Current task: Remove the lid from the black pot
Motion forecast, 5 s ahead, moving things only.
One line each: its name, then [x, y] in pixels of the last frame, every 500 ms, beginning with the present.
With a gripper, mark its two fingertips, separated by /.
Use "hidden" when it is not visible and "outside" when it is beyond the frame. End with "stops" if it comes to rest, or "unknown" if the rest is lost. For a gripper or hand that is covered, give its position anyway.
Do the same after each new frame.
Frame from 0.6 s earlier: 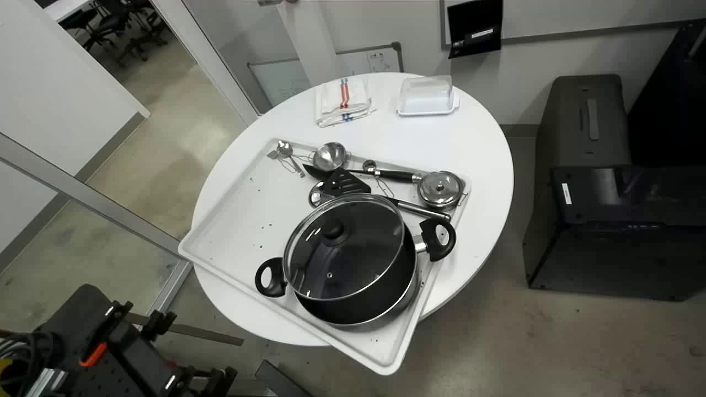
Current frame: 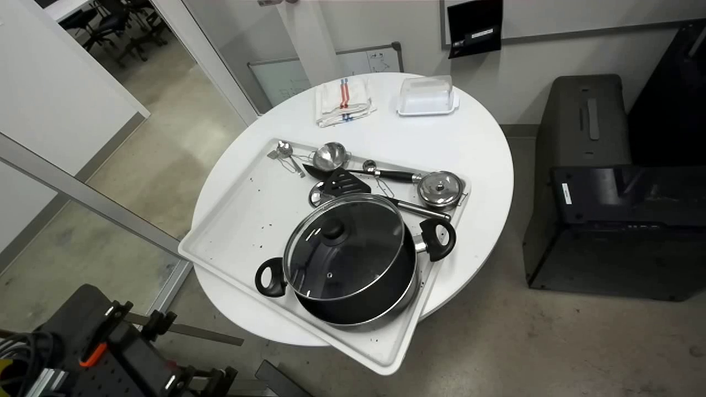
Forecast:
gripper: outside outside [105, 153]/[85, 147] [204, 184]/[178, 174] [278, 206]/[254, 192] [323, 220]/[298, 205] [334, 225]/[308, 211] [337, 232]/[311, 218] [340, 237]/[314, 223] [345, 236]/[319, 222] [339, 235]/[325, 227]

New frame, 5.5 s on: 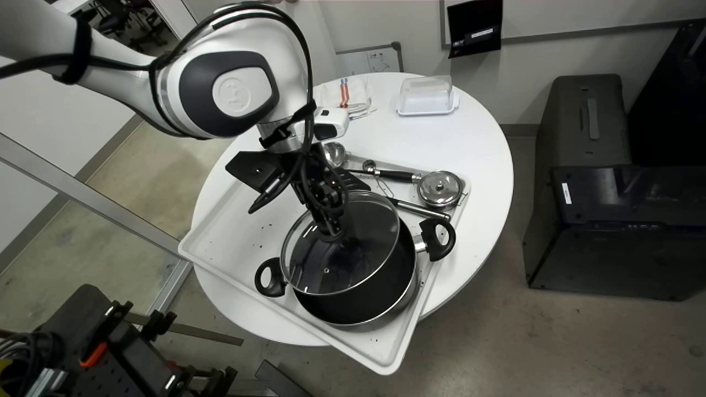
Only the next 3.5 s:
glass lid with black knob: [340, 243] [326, 234] [295, 218] [264, 209] [257, 213] [251, 218] [257, 218] [267, 216]
gripper: [338, 234]/[324, 226] [326, 225]/[311, 218] [294, 205]/[278, 201] [256, 195]/[241, 196] [235, 201]/[220, 204] [241, 212]/[226, 215] [255, 204]/[240, 208] [270, 208]/[255, 213]

